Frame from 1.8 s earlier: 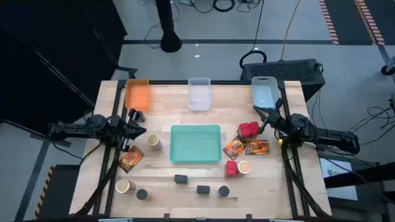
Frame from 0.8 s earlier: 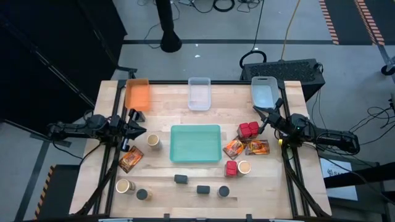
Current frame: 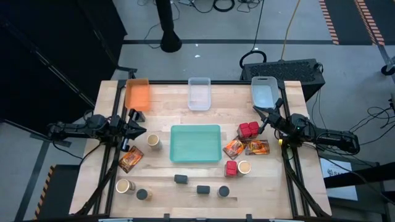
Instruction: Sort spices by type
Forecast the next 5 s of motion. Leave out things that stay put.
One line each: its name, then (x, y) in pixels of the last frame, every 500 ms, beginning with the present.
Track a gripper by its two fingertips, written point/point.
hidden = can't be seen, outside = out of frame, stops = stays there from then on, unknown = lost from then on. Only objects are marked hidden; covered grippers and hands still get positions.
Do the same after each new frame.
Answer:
robot's left gripper: (146, 130)/(146, 131) (146, 130)/(146, 131) (138, 125)/(137, 126) (147, 122)/(146, 123) (157, 121)/(157, 122) (170, 128)/(169, 129) (169, 128)/(169, 128) (169, 129)/(169, 129) (167, 123)/(167, 124) (164, 131)/(164, 132) (165, 125)/(165, 126)
robot's right gripper: (253, 107)/(253, 107) (253, 106)/(253, 106) (254, 105)/(254, 105) (258, 105)/(258, 105) (247, 101)/(247, 101) (233, 101)/(233, 101) (221, 110)/(221, 110) (217, 129)/(217, 129) (219, 139)/(219, 139) (216, 134)/(216, 134) (225, 123)/(225, 123)

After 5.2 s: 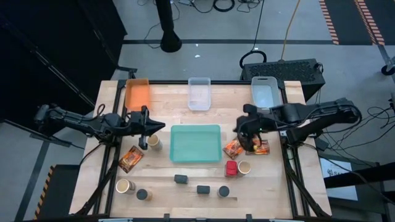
robot's right gripper: (234, 132)/(234, 132) (253, 126)/(253, 126) (256, 124)/(258, 123) (253, 122)/(260, 118) (256, 126)/(258, 124) (255, 126)/(255, 126) (257, 123)/(257, 123) (257, 125)/(261, 123) (253, 123)/(260, 119) (255, 127)/(262, 123) (252, 126)/(260, 123)

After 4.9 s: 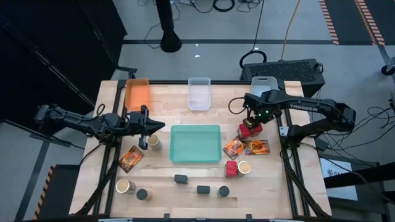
red-lidded spice tin: (255, 129) (255, 129) (256, 128) (256, 127) (258, 123) (255, 114) (249, 101) (251, 93) (259, 89) (264, 85) (262, 86)
robot's right gripper: (253, 126)/(261, 123) (251, 126)/(261, 122) (252, 127)/(262, 122) (250, 129)/(259, 125) (253, 126)/(260, 124) (246, 107)/(252, 103) (242, 98)/(243, 91) (254, 84)/(256, 78) (257, 76)/(264, 74) (258, 85)/(265, 84) (257, 85)/(264, 85)

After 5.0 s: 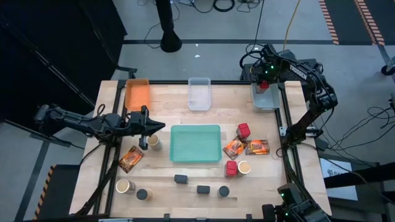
robot's left gripper: (165, 125)/(165, 126) (166, 125)/(166, 126) (166, 125)/(166, 126) (166, 125)/(166, 126) (166, 125)/(166, 126) (165, 125)/(165, 126) (165, 125)/(165, 126) (165, 125)/(165, 126) (166, 126)/(166, 127) (172, 136)/(172, 137) (173, 141)/(173, 142)
robot's right gripper: (257, 85)/(264, 85) (257, 88)/(263, 88) (256, 90)/(263, 90) (254, 88)/(263, 88) (254, 83)/(263, 83) (256, 92)/(262, 89) (258, 99)/(259, 99) (260, 95)/(260, 95) (254, 94)/(254, 94) (234, 104)/(234, 104) (225, 118)/(225, 118)

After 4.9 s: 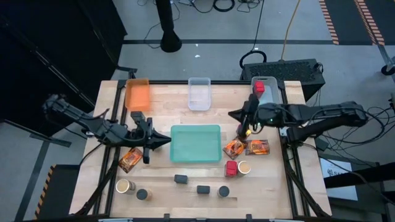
beige paper cup: hidden hidden (154, 142) (154, 142) (154, 142) (154, 142) (154, 142) (155, 142) (156, 142) (155, 134) (153, 116)
robot's left gripper: (172, 139)/(172, 140) (175, 144)/(176, 145) (149, 141)/(150, 141) (148, 143)/(150, 147) (150, 131)/(153, 146) (152, 133)/(155, 149) (152, 132)/(155, 147) (153, 134)/(156, 148) (154, 136)/(156, 147) (156, 135)/(158, 146) (147, 105)/(153, 115)
robot's right gripper: (228, 114)/(228, 114) (222, 123)/(222, 123) stops

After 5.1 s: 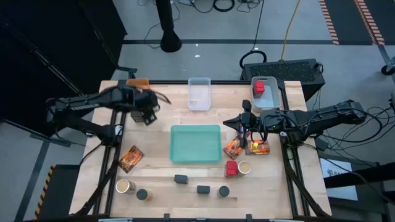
beige paper cup: (151, 109) (142, 94) (136, 85) (138, 88) (139, 90) (140, 89) (140, 88) (141, 88) (142, 88) (142, 88) hidden
robot's left gripper: (143, 99)/(150, 108) (133, 86)/(141, 93) (129, 81)/(138, 87) (131, 86)/(140, 91) (132, 86)/(140, 91) (134, 82)/(142, 87) (136, 82)/(144, 87) (137, 83)/(145, 87) (137, 82)/(147, 87) (136, 78)/(146, 84) (146, 89)/(152, 94)

